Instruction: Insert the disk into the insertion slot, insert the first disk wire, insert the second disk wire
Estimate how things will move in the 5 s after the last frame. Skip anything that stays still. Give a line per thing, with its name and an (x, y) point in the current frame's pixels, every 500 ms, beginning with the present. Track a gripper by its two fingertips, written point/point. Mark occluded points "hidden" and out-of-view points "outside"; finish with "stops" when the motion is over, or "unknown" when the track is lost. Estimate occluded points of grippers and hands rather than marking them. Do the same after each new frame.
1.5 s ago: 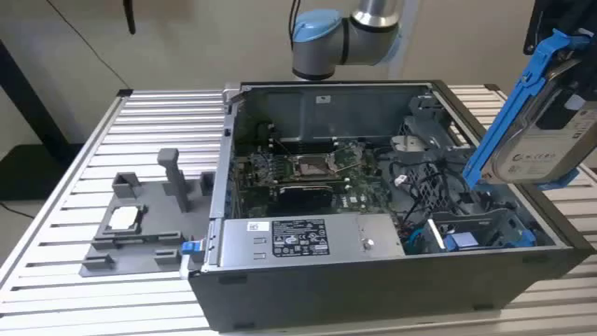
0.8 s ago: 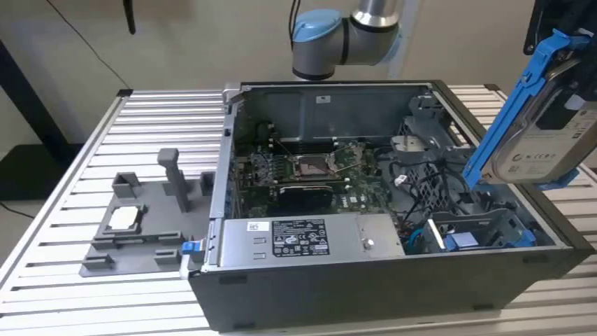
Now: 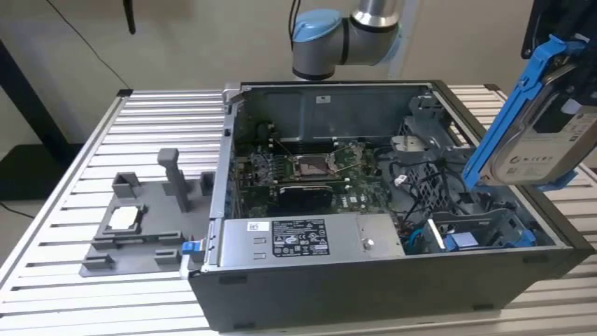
hard disk in blue caddy: (555, 119) (553, 122) (551, 125) (549, 128) (548, 131) (545, 133) (542, 136) (539, 139) (536, 142) (531, 149) (525, 157)
gripper: (527, 116)/(543, 130) (525, 118)/(541, 133) (523, 120)/(539, 135) (521, 123)/(537, 137) (520, 125)/(534, 140) (518, 127)/(532, 142) (514, 130)/(528, 145) (509, 133)/(523, 148) (505, 138)/(518, 153) (501, 145)/(513, 160) (499, 152)/(511, 167)

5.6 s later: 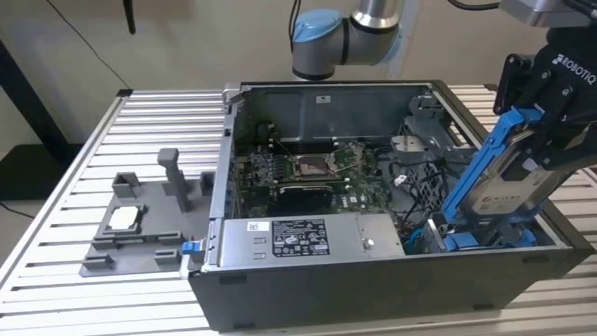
hard disk in blue caddy: (520, 168) (518, 172) (515, 176) (513, 180) (510, 184) (508, 188) (505, 192) (502, 197) (499, 201) (496, 205) (493, 209)
gripper: (498, 161)/(510, 177) (495, 166)/(506, 182) (492, 170)/(504, 185) (490, 173)/(501, 188) (488, 176)/(499, 192) (486, 179)/(497, 194) (484, 182)/(495, 198) (481, 187)/(491, 202) (478, 192)/(488, 208) (474, 197)/(484, 213) (472, 201)/(481, 216)

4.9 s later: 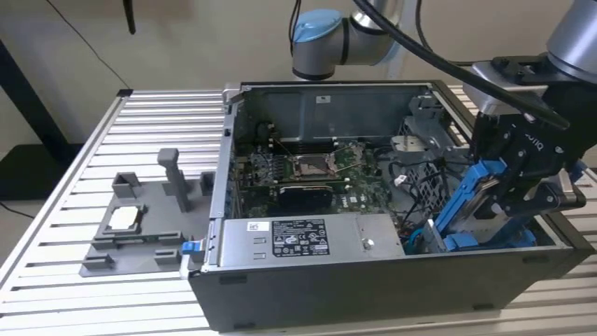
hard disk in blue caddy: (493, 209) (493, 211) (489, 212) (487, 212) (486, 211) (465, 238) (456, 248) stops
gripper: (472, 201)/(482, 216) (470, 199)/(483, 219) (469, 197)/(482, 218) (468, 196)/(477, 211) (467, 195)/(475, 210) (466, 194)/(475, 211) (467, 191)/(478, 211) (472, 189)/(484, 209) (479, 180)/(491, 200) (483, 174)/(496, 193) (490, 169)/(502, 188)

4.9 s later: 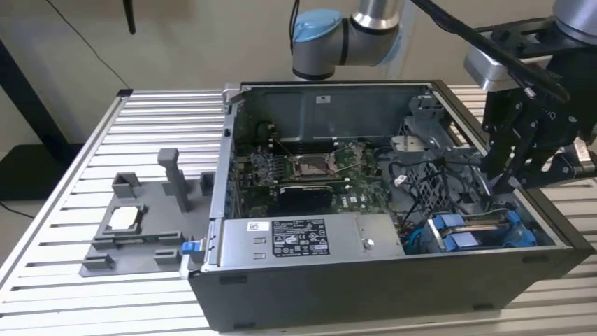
gripper: (489, 170)/(501, 189) (494, 163)/(506, 182) (491, 157)/(504, 175) (487, 155)/(501, 172) (486, 154)/(500, 172) (485, 155)/(500, 172) (486, 158)/(501, 175) (485, 161)/(501, 178) (490, 167)/(496, 174) stops

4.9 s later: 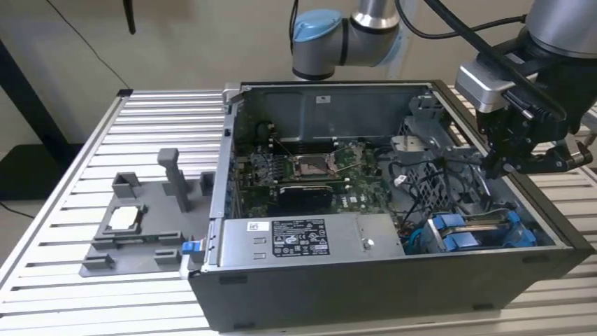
gripper: (491, 169)/(496, 174) (491, 168)/(497, 175) (491, 165)/(501, 175) (491, 165)/(501, 176) (492, 168)/(499, 176) (490, 173)/(495, 178) (491, 175)/(496, 180) (494, 175)/(499, 181) (499, 176)/(504, 181) (505, 178)/(510, 183) (504, 179)/(509, 185)

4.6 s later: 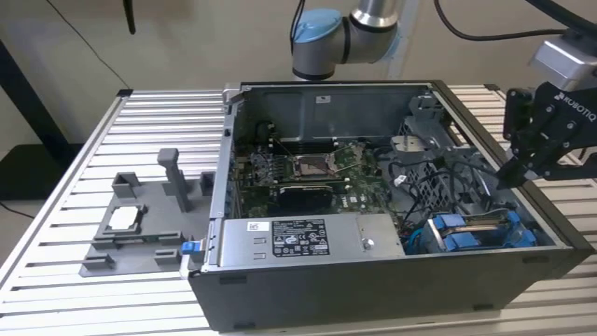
gripper: (505, 178)/(510, 184) (504, 179)/(509, 185) (503, 180)/(508, 186) (504, 184)/(508, 190) (503, 188)/(507, 194) (501, 191)/(505, 197) (500, 195)/(504, 201) (500, 201)/(504, 207) (499, 203)/(502, 209) stops

